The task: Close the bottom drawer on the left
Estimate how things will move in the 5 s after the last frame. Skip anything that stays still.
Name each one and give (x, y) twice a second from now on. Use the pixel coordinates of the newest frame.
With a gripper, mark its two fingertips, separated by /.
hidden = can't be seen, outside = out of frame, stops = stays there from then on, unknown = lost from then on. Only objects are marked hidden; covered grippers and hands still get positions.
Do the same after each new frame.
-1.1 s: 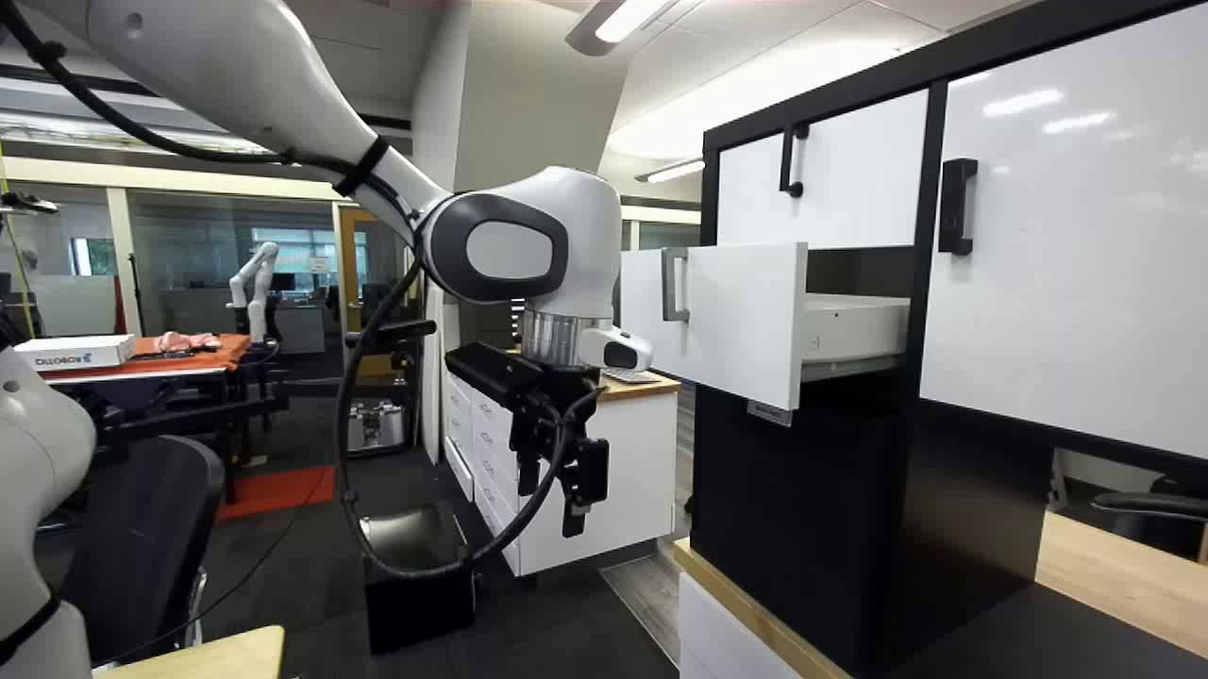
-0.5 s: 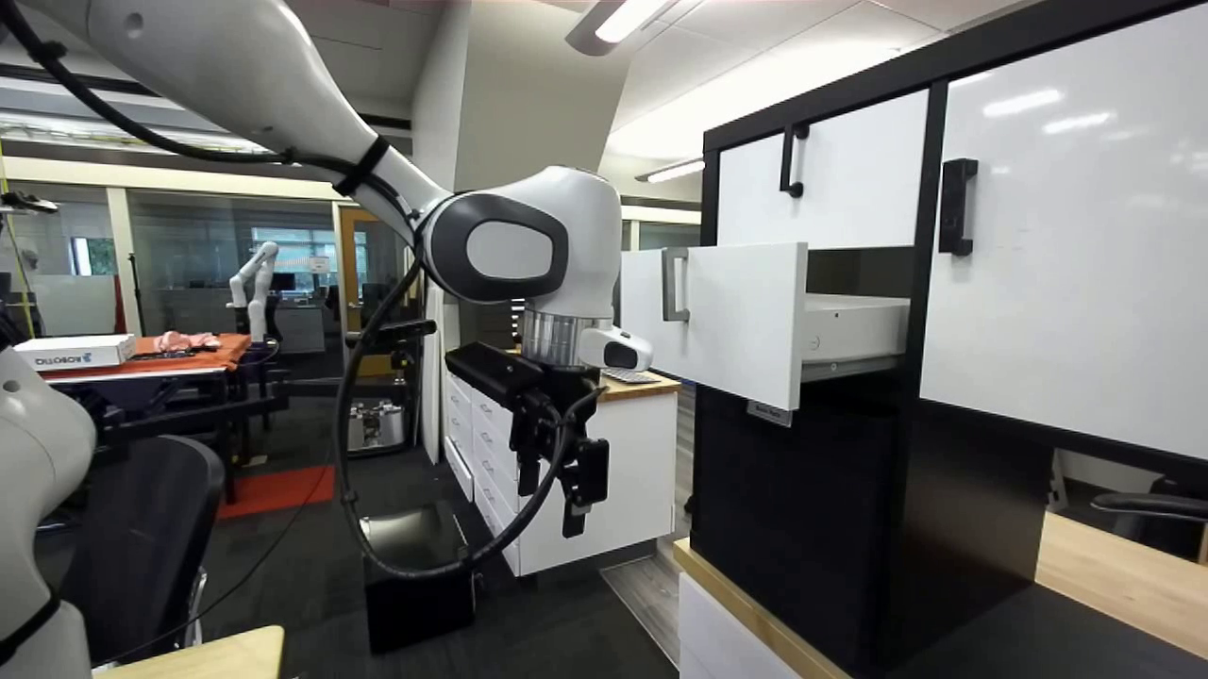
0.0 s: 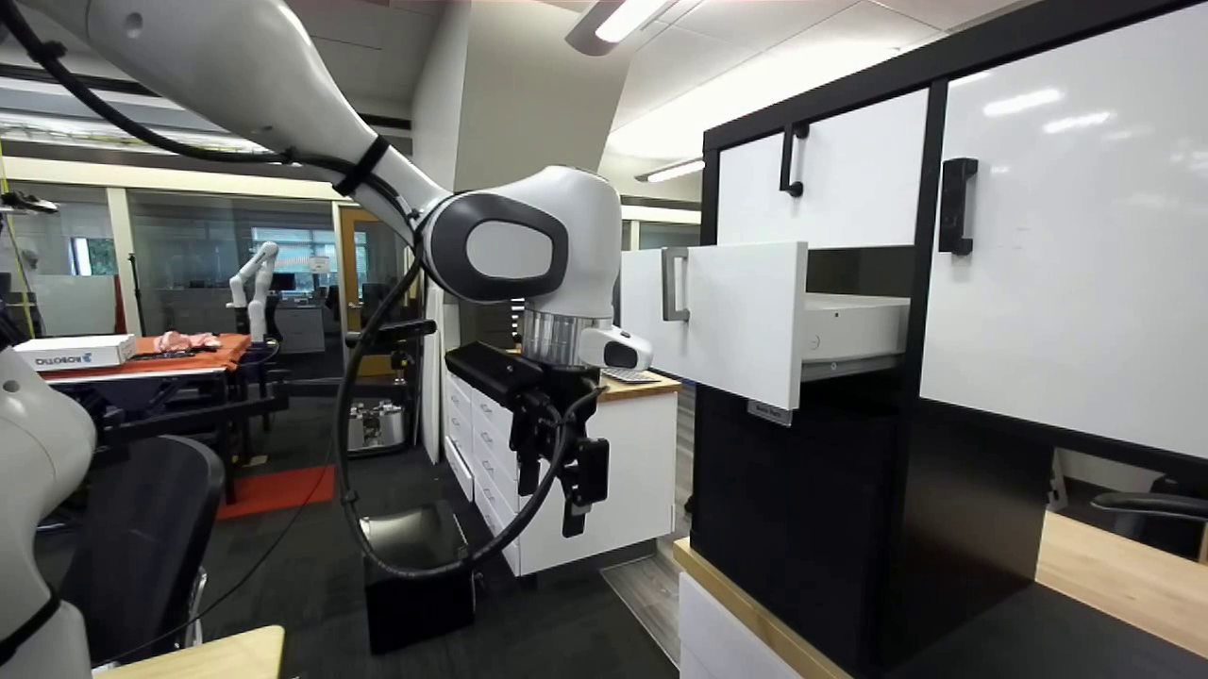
gripper: (573, 533)/(531, 496) (568, 531)/(526, 496) (572, 517)/(533, 487) (588, 483)/(555, 460) (588, 419)/(558, 406) (599, 356)/(572, 350) (627, 311)/(597, 308) (646, 282)/(612, 281) (669, 291)/(632, 290) (677, 303)/(656, 303) (671, 303)/(664, 303)

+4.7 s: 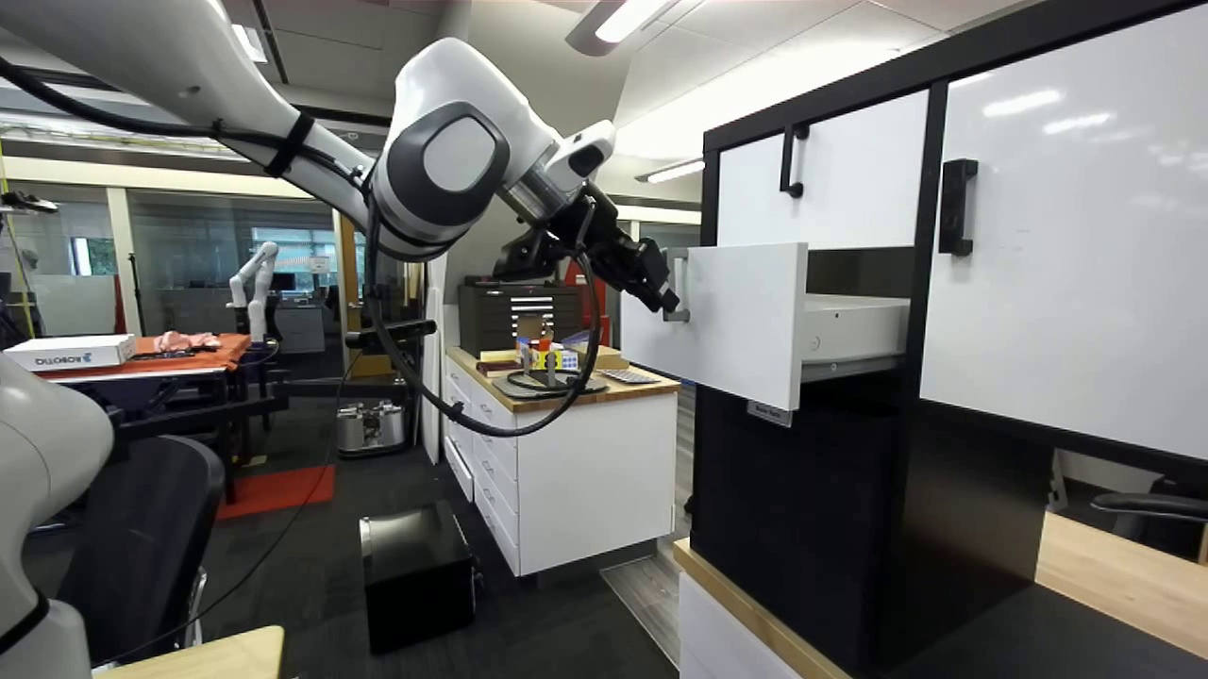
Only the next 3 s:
white drawer with silver handle: (755, 321) (769, 319) (783, 318) (798, 316) (811, 315) stops
gripper: (674, 305)/(660, 305) (673, 304)/(666, 304) (709, 302)/(702, 303) (755, 301)/(747, 302) (779, 302)/(772, 303) (775, 318)/(754, 321) (742, 310)/(702, 319)

